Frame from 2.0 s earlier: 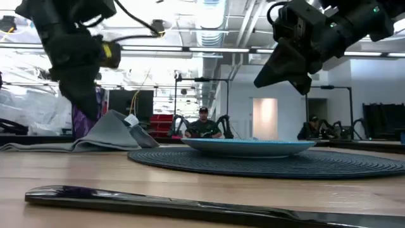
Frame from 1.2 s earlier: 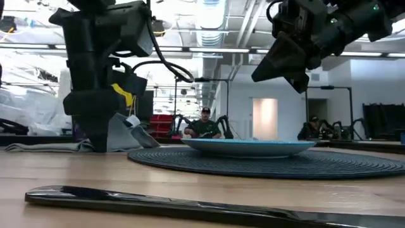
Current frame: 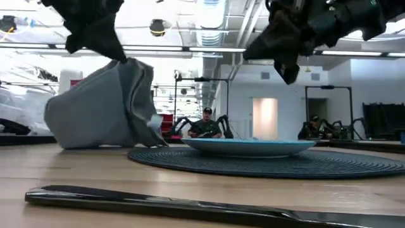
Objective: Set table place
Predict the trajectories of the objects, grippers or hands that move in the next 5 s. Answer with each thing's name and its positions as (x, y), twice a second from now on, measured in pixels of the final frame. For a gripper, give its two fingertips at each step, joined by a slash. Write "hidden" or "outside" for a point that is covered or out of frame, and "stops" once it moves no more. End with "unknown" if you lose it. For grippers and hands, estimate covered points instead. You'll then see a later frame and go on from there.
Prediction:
gray cloth napkin: (108, 109) (114, 105) (120, 100) (123, 99) (126, 98) (128, 98) (130, 97) (131, 97) (184, 104) (180, 103) (177, 101)
left gripper: (125, 63)/(123, 61) (129, 54)/(126, 53) (132, 46)/(130, 44) (137, 45)/(135, 44) (142, 45)/(140, 43) (147, 44)/(145, 43) (147, 44)/(145, 42) (147, 43)/(145, 42) (137, 51)/(134, 49) (125, 82)/(122, 80) (129, 81)/(127, 79)
right gripper: (244, 57)/(289, 84) (202, 42)/(227, 59) (159, 27)/(164, 34) (156, 36)/(163, 41) (154, 45)/(162, 48) (151, 54)/(161, 55) (157, 54)/(164, 55) (163, 54)/(166, 54) (180, 51)/(184, 51) (178, 51)/(180, 52) (176, 49)/(178, 49)

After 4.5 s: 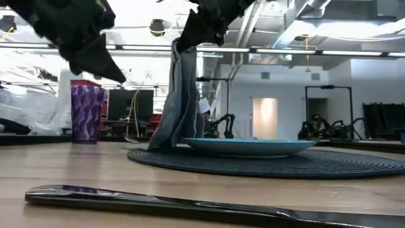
gray cloth napkin: (180, 103) (177, 101) (173, 98) (169, 93) (162, 81) (167, 75) (190, 71) (176, 106) (143, 104) (150, 104) (147, 99)
left gripper: (125, 82)/(122, 80) (129, 81)/(127, 79) (133, 80)/(132, 77) (137, 79)/(136, 75) (141, 72)/(141, 69) (146, 57)/(146, 54) (139, 39)/(139, 33) (125, 15)/(124, 10) (118, 51)/(118, 43) (122, 76)/(123, 68) (135, 90)/(137, 85)
right gripper: (178, 51)/(180, 52) (176, 49)/(178, 49) (173, 46)/(176, 47) (171, 40)/(174, 41) (169, 22)/(171, 24) (170, 15)/(173, 17) (176, 16)/(179, 19) (175, 56)/(179, 56) (158, 55)/(160, 56) (158, 48)/(161, 50) (155, 41)/(158, 42)

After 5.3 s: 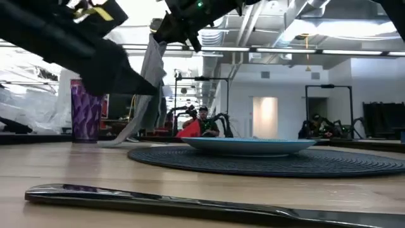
gray cloth napkin: (147, 99) (146, 94) (144, 90) (150, 93) (153, 103) (171, 115) (184, 117) (191, 124) (186, 135) (184, 138) (184, 138)
left gripper: (156, 94)/(156, 91) (167, 91)/(165, 85) (176, 84)/(172, 80) (163, 84)/(163, 79) (139, 76)/(140, 72) (120, 71)/(122, 68) (117, 76)/(119, 72) (106, 80)/(108, 77) (100, 94)/(102, 91) (111, 108)/(109, 101) (119, 97)/(97, 104)
right gripper: (154, 39)/(157, 41) (152, 37)/(155, 39) (149, 28)/(152, 30) (153, 36)/(156, 39) (159, 48)/(162, 50) (183, 70)/(187, 71) (195, 79)/(197, 79) (214, 88)/(217, 88) (231, 77)/(235, 77) (266, 61)/(271, 65) (213, 82)/(219, 86)

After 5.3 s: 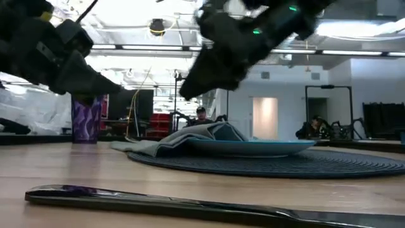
light blue plate: (248, 147) (248, 147) (248, 147) (248, 147) (248, 147) (246, 147) (243, 147) (240, 146) stops
round dark woven placemat: (268, 161) (268, 161) (268, 161) (268, 161) (268, 161) (266, 161) (263, 161) (259, 161) stops
left gripper: (123, 91)/(90, 106) (109, 72)/(86, 95) (96, 59)/(82, 90) (92, 60)/(79, 91) (91, 63)/(78, 93) (91, 65)/(77, 94) (90, 67)/(77, 95) (90, 69)/(76, 96) (89, 72)/(74, 98) (88, 74)/(73, 99) (87, 76)/(72, 101)
right gripper: (181, 94)/(187, 99) (163, 112)/(168, 112) (156, 139)/(159, 136) (156, 149)/(158, 146) (157, 148)/(161, 146) (151, 141)/(155, 139) (136, 128)/(141, 126) (121, 115)/(126, 112) (124, 119)/(129, 116) (132, 131)/(136, 128) (138, 150)/(143, 147)

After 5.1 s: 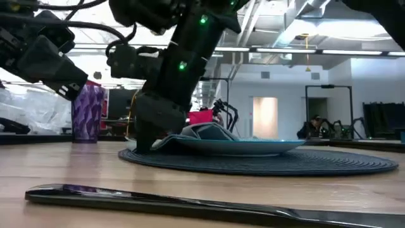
gray cloth napkin: (186, 136) (187, 137) (188, 137) (187, 137) (187, 137) (187, 137) (187, 137) (187, 137) (187, 137) (190, 135) (194, 131)
left gripper: (87, 77)/(72, 101) (87, 77)/(72, 102) (87, 77)/(72, 102) (87, 78)/(71, 102) (86, 82)/(70, 104) (85, 84)/(69, 106) (84, 85)/(69, 106) (84, 79)/(71, 101) (82, 65)/(70, 88) (80, 54)/(68, 78) (80, 55)/(68, 78)
right gripper: (139, 154)/(144, 151) (144, 152)/(149, 150) (143, 143)/(147, 140) (123, 108)/(129, 106) (127, 111)/(133, 110) (129, 127)/(138, 126) (126, 139)/(137, 137) (126, 145)/(135, 141) (127, 149)/(133, 145) (137, 142)/(141, 140) (164, 123)/(168, 121)

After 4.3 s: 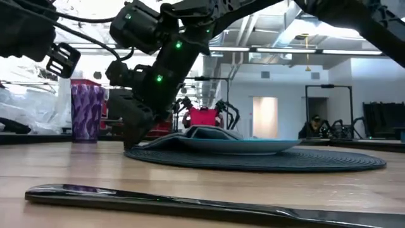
gray cloth napkin: (188, 137) (192, 133) (197, 128) (201, 124) (210, 125) (213, 125) (214, 134) stops
left gripper: (80, 54)/(68, 78) (80, 54)/(68, 78) (80, 55)/(68, 79) (80, 56)/(68, 79) (79, 57)/(68, 80) (78, 58)/(66, 82) (79, 58)/(66, 81) (80, 66)/(68, 88) (86, 66)/(71, 89) (103, 65)/(80, 91) (134, 79)/(121, 91)
right gripper: (127, 150)/(130, 148) (153, 131)/(157, 129) (180, 111)/(184, 110) (207, 92)/(210, 91) (215, 106)/(219, 106) (218, 108)/(223, 108) (215, 121)/(230, 117) (206, 84)/(220, 81) (232, 45)/(247, 46) (297, 80)/(311, 80) (289, 95)/(301, 98)

